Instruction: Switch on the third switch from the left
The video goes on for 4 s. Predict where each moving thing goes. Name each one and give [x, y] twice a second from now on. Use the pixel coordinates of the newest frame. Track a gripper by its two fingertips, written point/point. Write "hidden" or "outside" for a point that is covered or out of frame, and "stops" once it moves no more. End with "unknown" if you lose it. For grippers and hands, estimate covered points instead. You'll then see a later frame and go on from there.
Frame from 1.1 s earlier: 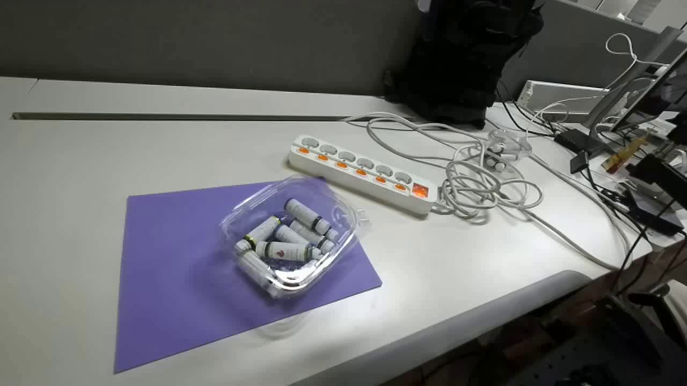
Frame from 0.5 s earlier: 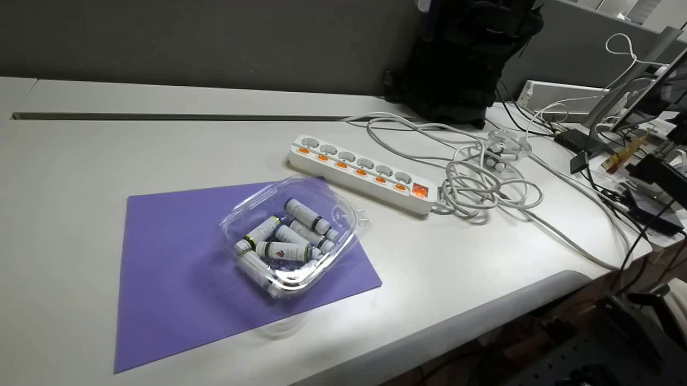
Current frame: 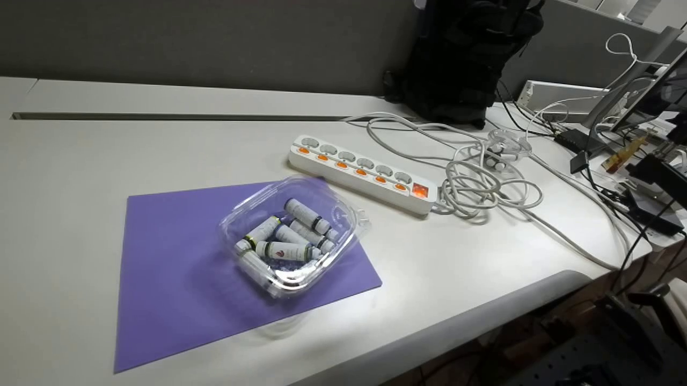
black two-finger robot gripper: outside [375, 55]/[441, 64] [363, 94]/[395, 101] [353, 119]/[366, 123] [345, 131]/[349, 132] [347, 155]/[352, 156] [345, 161]/[349, 162] [341, 163]/[344, 164] [337, 164]/[340, 165]

